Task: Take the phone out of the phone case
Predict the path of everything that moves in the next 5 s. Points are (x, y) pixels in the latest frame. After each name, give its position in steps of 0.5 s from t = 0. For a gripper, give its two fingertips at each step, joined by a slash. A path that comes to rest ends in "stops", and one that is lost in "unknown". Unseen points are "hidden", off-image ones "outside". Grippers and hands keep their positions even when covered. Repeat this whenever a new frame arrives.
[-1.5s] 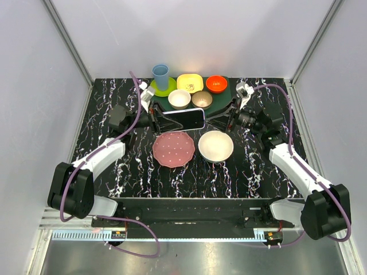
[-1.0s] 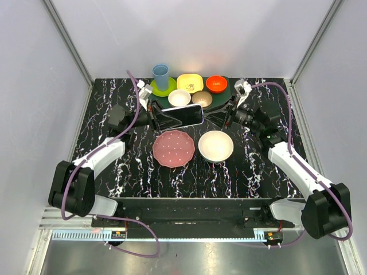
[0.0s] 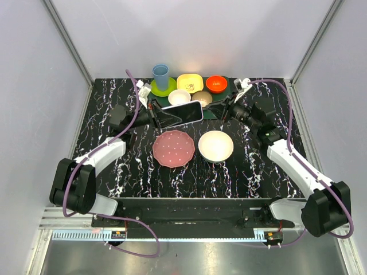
black smartphone: (181, 114) (182, 118) (184, 121) (184, 123) (184, 124) stops
lavender phone case: (181, 114) (182, 118) (184, 121) (184, 123) stops
robot's left gripper: (182, 118)/(182, 119) (184, 125)/(184, 126) (184, 125)/(183, 126) (183, 128)/(183, 129) (183, 128)/(183, 129) (183, 128)/(183, 129) stops
robot's right gripper: (207, 106)/(209, 105) (211, 107)/(213, 106) (202, 123)/(204, 118) (201, 132)/(202, 123) (201, 141)/(201, 131) (201, 139)/(201, 131) (201, 138)/(201, 133) stops

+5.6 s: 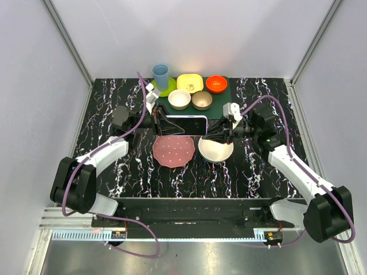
robot's right gripper: (202, 137)/(202, 134) (202, 137)/(202, 134) (202, 135)/(202, 130) (203, 129)/(205, 123) (202, 145)/(202, 134) (202, 148)/(201, 137) (202, 145)/(201, 140) (202, 142)/(202, 139) (202, 141)/(202, 138) (203, 139)/(203, 136) (203, 136)/(203, 132)

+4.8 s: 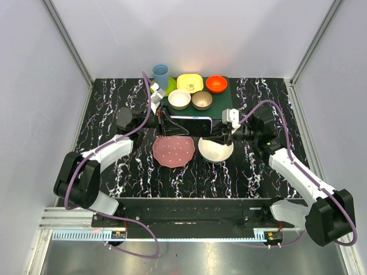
robot's right gripper: (203, 137)/(203, 134) (203, 135)/(203, 132) (202, 137)/(203, 131) (203, 132)/(208, 119) (216, 109)/(222, 101) (216, 117)/(218, 108) (212, 120)/(215, 110) (210, 119)/(212, 111) (209, 118)/(211, 111) (209, 118)/(210, 114) (209, 117)/(209, 115)

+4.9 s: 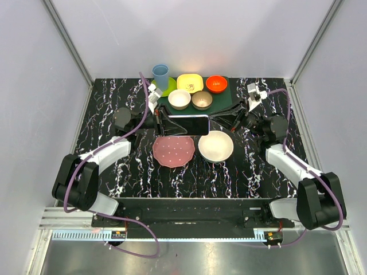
black smartphone: (188, 125) (188, 126) (190, 134) (190, 136) (188, 131) (186, 127) stops
lavender phone case: (188, 125) (188, 126) (190, 134) (190, 136) (188, 131) (186, 127) stops
robot's left gripper: (188, 130)/(188, 131) (188, 131)/(188, 132) (190, 139)/(189, 140) (190, 141)/(190, 143) (186, 131)/(185, 132) stops
robot's right gripper: (209, 117)/(209, 116) (209, 118)/(209, 116) (210, 115)/(210, 115) (211, 115)/(212, 112) (213, 123)/(215, 113) (209, 130)/(210, 118) (208, 128)/(210, 116) (208, 127)/(210, 115) (207, 126)/(210, 115) (207, 125)/(210, 115) (210, 121)/(214, 111)

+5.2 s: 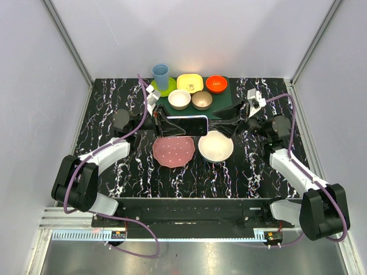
robot's right gripper: (210, 125)/(212, 114) (209, 127)/(211, 117) (208, 127)/(210, 117) (206, 125)/(209, 116) (203, 122)/(206, 115) (202, 128)/(204, 118) (199, 132)/(200, 123) (194, 135)/(194, 127) (190, 136)/(190, 130) (189, 134)/(189, 133) (188, 133)/(188, 132)

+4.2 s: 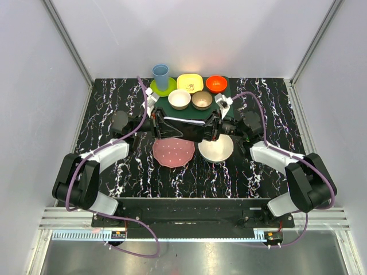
robot's left gripper: (184, 132)/(184, 133) (184, 131)/(184, 133) (184, 124)/(183, 131) (182, 120)/(182, 129) (181, 117)/(180, 127) (175, 111)/(177, 124) (175, 107)/(181, 125) (187, 122)/(191, 144) (185, 122)/(189, 144) (189, 124)/(192, 145) (190, 125)/(192, 142)

